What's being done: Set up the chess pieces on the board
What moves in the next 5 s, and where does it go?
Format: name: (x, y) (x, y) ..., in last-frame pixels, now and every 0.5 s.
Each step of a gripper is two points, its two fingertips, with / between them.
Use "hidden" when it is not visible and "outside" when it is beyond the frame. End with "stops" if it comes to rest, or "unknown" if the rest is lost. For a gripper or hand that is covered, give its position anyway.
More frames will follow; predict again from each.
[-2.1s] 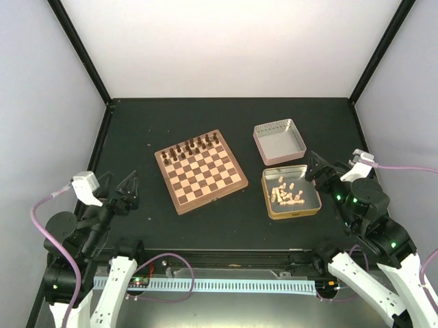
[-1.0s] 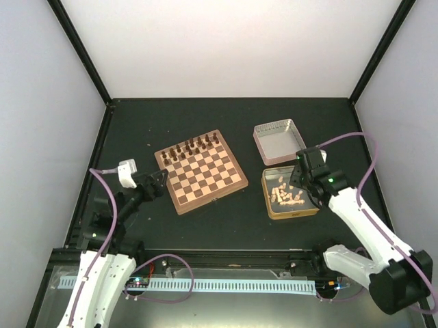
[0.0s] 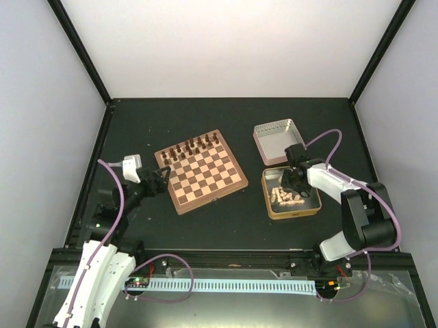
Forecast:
robot's right gripper: (290, 185)/(293, 186) (291, 168)/(294, 169) (244, 155)/(247, 155) (233, 168)/(235, 168) (232, 171)/(234, 171) (229, 169)/(238, 167) (274, 171)/(283, 172) (281, 180)/(286, 181) (282, 183)/(288, 184) (288, 180)/(290, 180) (278, 170)/(280, 171)

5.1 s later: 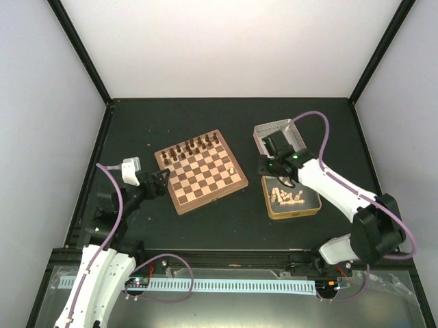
robot's right gripper: (263, 167)/(265, 167) (225, 176)/(227, 175) (223, 176)/(226, 175) (223, 173)/(225, 173) (220, 172)/(227, 170) (262, 166)/(271, 167) (278, 177)/(286, 179) (278, 175)/(283, 176) (281, 173)/(283, 174) (269, 169)/(271, 169) (219, 169)/(221, 168)

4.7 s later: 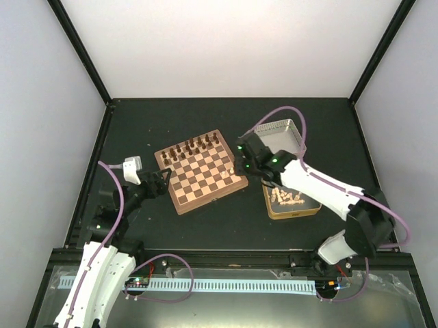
robot's left gripper: (150, 173)/(170, 170) (140, 177)/(162, 172) (139, 178)/(161, 172) (139, 178)/(161, 172) (139, 178)/(161, 172) (140, 178)/(162, 173) (143, 177)/(164, 172) (144, 176)/(165, 172) (144, 176)/(165, 172) (144, 176)/(165, 172) (158, 173)/(175, 172)
robot's right gripper: (239, 163)/(242, 163) (213, 175)/(216, 174) (213, 176)/(215, 175) (215, 176)/(217, 175) (214, 175)/(218, 174) (227, 163)/(234, 163) (281, 180)/(289, 182) (288, 183)/(296, 186) (283, 178)/(292, 180) (285, 177)/(289, 178) (281, 169)/(284, 171)

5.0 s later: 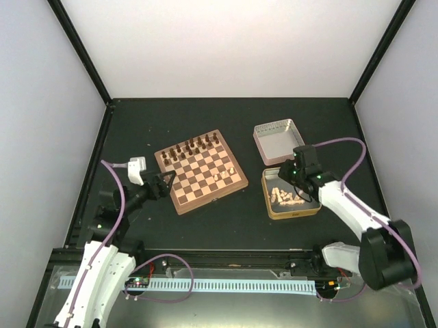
light wooden pawn: hidden (231, 171) (203, 180) hidden hidden hidden hidden hidden hidden hidden hidden
robot's left gripper: (157, 173)/(175, 172) (181, 181)/(193, 183) (190, 183)/(201, 186) (191, 184)/(198, 187) (191, 183)/(194, 184) (187, 185)/(189, 186) (183, 196)/(186, 196) (179, 199)/(181, 199) (178, 194)/(181, 194) (176, 194)/(184, 194) (170, 183)/(182, 183)
robot's right gripper: (281, 170)/(284, 171) (233, 171)/(235, 173) (200, 178)/(201, 181) (192, 181)/(194, 184) (192, 179)/(194, 183) (196, 172)/(202, 182) (222, 162)/(233, 168) (238, 164)/(251, 168) (240, 165)/(254, 169) (241, 166)/(255, 170) (256, 165)/(272, 168)

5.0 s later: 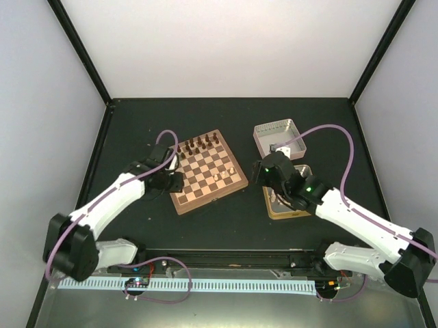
tall light wooden chess piece: (273, 197) (273, 197) (273, 197) (274, 198) (275, 199) hidden hidden hidden (273, 184) (272, 188) (258, 203)
robot's left gripper: (171, 185)/(183, 185) (164, 174)/(179, 175) (168, 171)/(183, 173) (169, 171)/(183, 173) (169, 171)/(183, 173) (170, 172)/(185, 174) (176, 174)/(189, 176) (213, 176)/(223, 174) (256, 175)/(267, 170) (269, 183)/(275, 179) (266, 186)/(275, 183)
robot's right gripper: (253, 165)/(269, 168) (284, 185)/(298, 189) (271, 193)/(281, 194) (271, 191)/(279, 192) (274, 192)/(282, 193) (276, 196)/(279, 196) (281, 184)/(284, 185) (280, 185)/(282, 185) stops

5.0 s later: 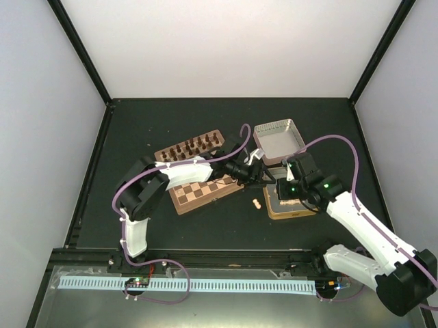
tall light wooden chess piece: (257, 204) (261, 195) (263, 196) hidden hidden hidden hidden hidden hidden hidden (263, 196)
robot's left gripper: (266, 186)/(275, 182) (239, 181)/(251, 182) (166, 164)/(184, 166) (135, 173)/(155, 172) (134, 174)/(155, 173) (134, 174)/(155, 173) (132, 174)/(154, 173) (133, 174)/(154, 173) (134, 174)/(156, 173) (137, 174)/(158, 173) (140, 174)/(162, 174)
robot's right gripper: (278, 188)/(280, 187) (272, 183)/(275, 183) (223, 183)/(226, 182) (188, 192)/(190, 191) (188, 197)/(194, 193) (185, 200)/(195, 193) (186, 198)/(196, 192) (189, 198)/(193, 196) (199, 189)/(202, 187) (202, 186)/(205, 184) (199, 187)/(208, 183)

